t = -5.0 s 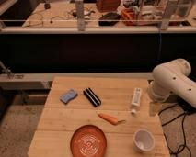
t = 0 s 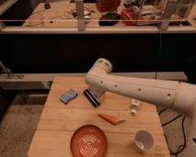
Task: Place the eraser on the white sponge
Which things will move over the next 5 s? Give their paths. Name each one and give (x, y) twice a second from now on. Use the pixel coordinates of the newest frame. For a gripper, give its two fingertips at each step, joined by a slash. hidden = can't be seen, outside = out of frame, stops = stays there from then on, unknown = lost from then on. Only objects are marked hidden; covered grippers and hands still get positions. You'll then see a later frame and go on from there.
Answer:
robot's right gripper: (101, 101)/(90, 87) (96, 95)/(92, 91) (93, 93)/(92, 91) (92, 91)/(91, 90) (94, 92)/(90, 88) (96, 94)/(88, 86) (98, 98)/(86, 84) (97, 99)/(86, 85) (97, 100)/(85, 85) stops

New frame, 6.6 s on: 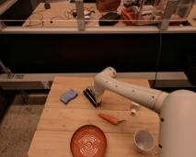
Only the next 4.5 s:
black striped eraser: (92, 97) (92, 97) (92, 97) (92, 97) (97, 99) stops
robot's right gripper: (97, 101)/(86, 86) (97, 101)/(86, 86) (97, 101)/(86, 87) (97, 101)/(86, 87) (98, 104)/(93, 87) (98, 105)/(92, 88) (100, 103)/(93, 87) (102, 103)/(92, 87) (103, 102)/(89, 89) (106, 100)/(90, 90)

